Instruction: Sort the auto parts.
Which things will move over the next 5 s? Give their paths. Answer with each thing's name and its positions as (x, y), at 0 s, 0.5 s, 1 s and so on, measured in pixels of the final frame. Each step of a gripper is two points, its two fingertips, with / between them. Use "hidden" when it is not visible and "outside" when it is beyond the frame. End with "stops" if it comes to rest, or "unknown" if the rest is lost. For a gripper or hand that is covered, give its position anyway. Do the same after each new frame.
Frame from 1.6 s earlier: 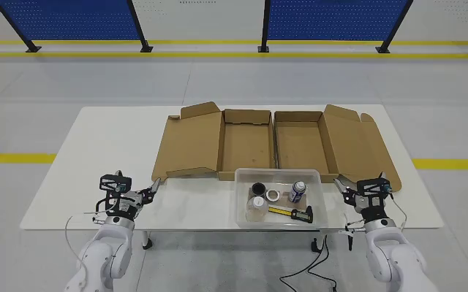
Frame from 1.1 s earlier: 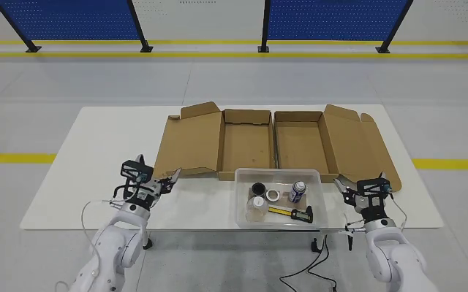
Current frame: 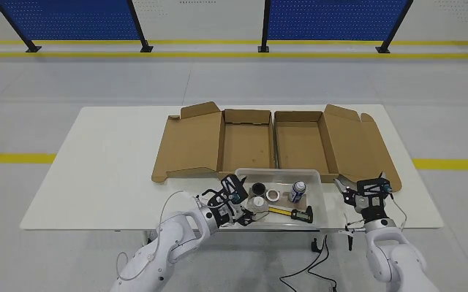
clear plastic bottle: (257, 208) (257, 202) (257, 195) (257, 190) (258, 188) (258, 168) (258, 143) (241, 142) (232, 145) stops
robot's left gripper: (243, 175)/(269, 216) (248, 183)/(268, 214) (254, 184)/(267, 203) (252, 167)/(267, 188) (254, 171)/(269, 196) (253, 144)/(271, 166) (252, 123)/(270, 139) (235, 125)/(251, 137) (230, 127)/(246, 138) (227, 122)/(259, 144) (219, 121)/(257, 143)

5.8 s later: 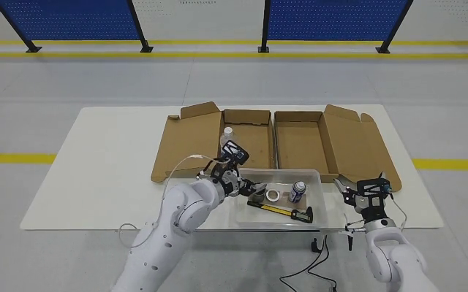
jar with black lid: (258, 192) (258, 192) (258, 192) (258, 192) (258, 192) (258, 192) (259, 194) (260, 196) (261, 193) (260, 183) (257, 182)
robot's left gripper: (235, 160)/(267, 187) (236, 165)/(267, 188) (241, 163)/(273, 188) (254, 171)/(282, 194) (251, 178)/(270, 191) (249, 183)/(262, 191) (253, 188)/(261, 193) (253, 190)/(261, 195) (259, 189)/(261, 190) (256, 176)/(258, 177) (248, 177)/(250, 179)

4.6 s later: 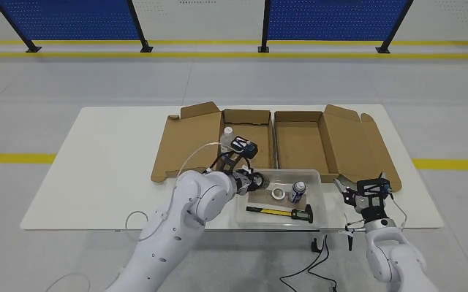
jar with black lid: (260, 181) (257, 182) (257, 161) (258, 155) (260, 149) (251, 154) (244, 158) (237, 160) (231, 164) stops
robot's left gripper: (253, 175)/(255, 177) (249, 177)/(251, 178) (249, 157)/(251, 158) (257, 146)/(259, 147) (255, 143)/(257, 144) (247, 148)/(249, 149) (240, 154)/(242, 155) (231, 158)/(233, 158) (226, 159)/(228, 160) (223, 158)/(230, 161) (224, 151)/(242, 160)

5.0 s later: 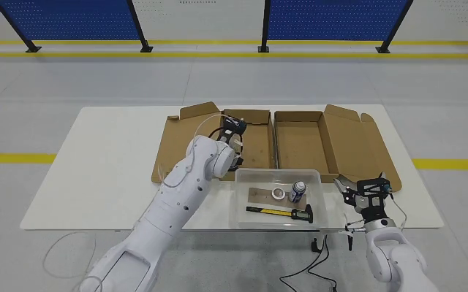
blue and white spray can: (297, 192) (297, 192) (297, 192) (297, 192) (297, 192) (297, 190) (296, 186) (289, 186) (275, 187) (263, 181) (262, 166)
robot's left gripper: (224, 151)/(242, 160) (252, 150)/(282, 181) (277, 166)/(303, 199) (284, 173)/(306, 200) (290, 179)/(308, 202) (296, 184)/(306, 196) (294, 179)/(304, 192) (293, 177)/(304, 190) (269, 181)/(281, 194) (260, 175)/(272, 189) (259, 151)/(271, 164)

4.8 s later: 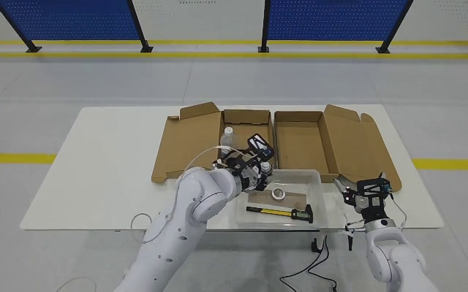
blue and white spray can: (264, 173) (260, 155) (254, 156) (250, 158) stops
robot's left gripper: (261, 163)/(273, 177) (256, 146)/(268, 157) (248, 148)/(260, 157) (245, 150)/(257, 158) (239, 139)/(267, 162) (236, 132)/(271, 155) (188, 140)/(234, 155) (173, 149)/(220, 161) stops
robot's right gripper: (334, 178)/(381, 173) (334, 178)/(381, 173) (334, 178)/(381, 173) (334, 178)/(381, 173) (334, 178)/(381, 173) (334, 178)/(381, 173) (334, 178)/(381, 173) (331, 177)/(377, 171) (303, 169)/(346, 154) (276, 188)/(311, 169) (273, 197)/(309, 184)

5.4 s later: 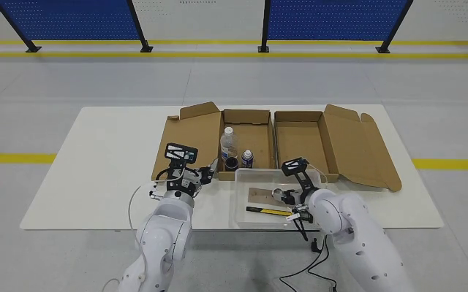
robot's right gripper: (273, 195)/(309, 184) (270, 191)/(306, 183) (269, 190)/(305, 183) (277, 189)/(295, 185) (278, 189)/(294, 186) (279, 192)/(295, 188) (279, 193)/(294, 189) (284, 192)/(286, 191) (281, 189)/(282, 189) (277, 185)/(279, 184) (287, 181)/(289, 181)

